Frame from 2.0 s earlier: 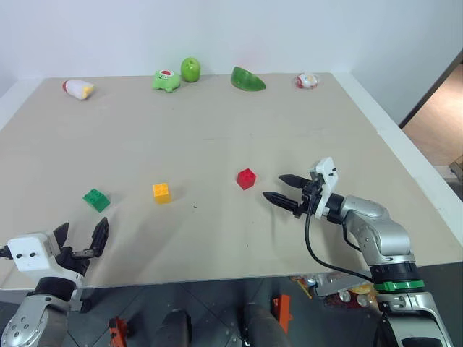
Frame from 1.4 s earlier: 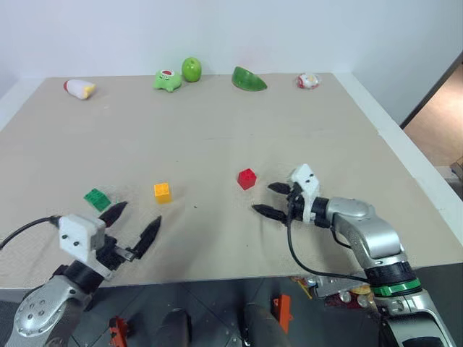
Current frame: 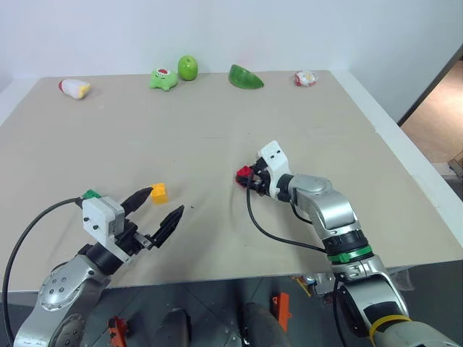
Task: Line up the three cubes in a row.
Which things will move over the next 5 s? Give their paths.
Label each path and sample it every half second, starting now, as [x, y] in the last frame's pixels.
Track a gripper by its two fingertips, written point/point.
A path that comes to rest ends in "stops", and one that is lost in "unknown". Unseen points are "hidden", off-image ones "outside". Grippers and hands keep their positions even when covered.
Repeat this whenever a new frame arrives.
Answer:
red cube: [245, 176] [241, 184] [251, 200] [255, 203] stops
green cube: [93, 200] [93, 200] [93, 200] [93, 200] [93, 200] [93, 200] [93, 200] [93, 200] [92, 199] [99, 192] [105, 160]
left gripper: [153, 187]/[184, 205] [152, 194]/[180, 213] [143, 193]/[171, 211] [143, 194]/[171, 212] [138, 195]/[167, 211] [110, 201]/[141, 212] [69, 212]/[103, 216] [58, 212]/[91, 214] [71, 202]/[100, 207] [86, 192]/[111, 196] [98, 157]/[123, 160]
right gripper: [245, 170]/[235, 177] [241, 175]/[232, 188] [247, 188]/[244, 207] [250, 192]/[250, 210] [250, 194]/[252, 216] [256, 180]/[260, 210] [250, 163]/[253, 198] [225, 169]/[223, 205] [226, 168]/[222, 203] [227, 167]/[223, 202] [230, 165]/[227, 200]

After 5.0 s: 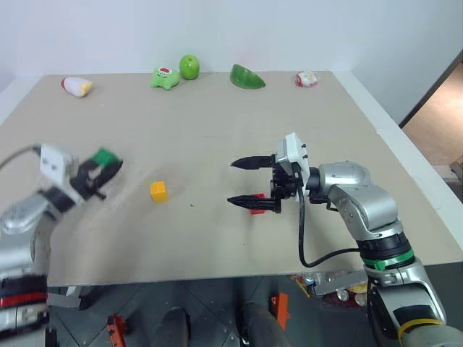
green cube: [105, 160] [149, 171] [192, 182] [221, 198] [216, 201] [213, 205] [215, 206] stops
left gripper: [98, 157]/[123, 160] [145, 166]/[164, 175] [192, 176]/[205, 190] [224, 191]/[231, 207] [218, 194]/[225, 210] [214, 197]/[222, 213] [214, 194]/[222, 215] [210, 188]/[217, 215] [182, 176]/[192, 208] [134, 194]/[151, 218] [135, 192]/[153, 214]
right gripper: [230, 165]/[227, 200] [246, 165]/[240, 197] [262, 165]/[253, 195] [276, 172]/[265, 202] [279, 175]/[270, 205] [282, 177]/[273, 207] [283, 177]/[273, 206] [283, 176]/[273, 206] [284, 167]/[276, 198] [269, 171]/[263, 205] [259, 173]/[254, 209]

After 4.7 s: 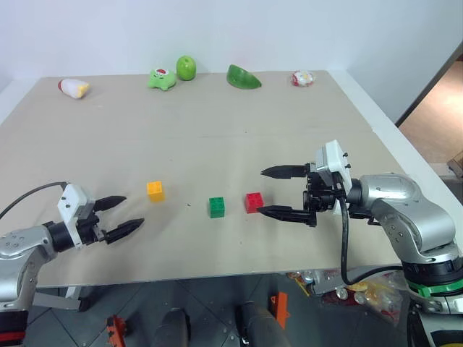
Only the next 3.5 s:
yellow cube: [155, 192] [155, 192] [156, 190] [158, 187] [170, 210] [176, 210] stops
left gripper: [127, 197]/[145, 219] [141, 188]/[158, 210] [152, 183]/[167, 202] [159, 184]/[169, 194] [172, 204]/[179, 220] [178, 203]/[184, 220] [181, 203]/[186, 219] [175, 199]/[179, 222]
right gripper: [260, 173]/[256, 209] [258, 173]/[253, 210] [257, 173]/[252, 210] [259, 173]/[253, 209] [271, 176]/[265, 209] [275, 176]/[269, 208] [279, 178]/[272, 210] [280, 177]/[272, 209]

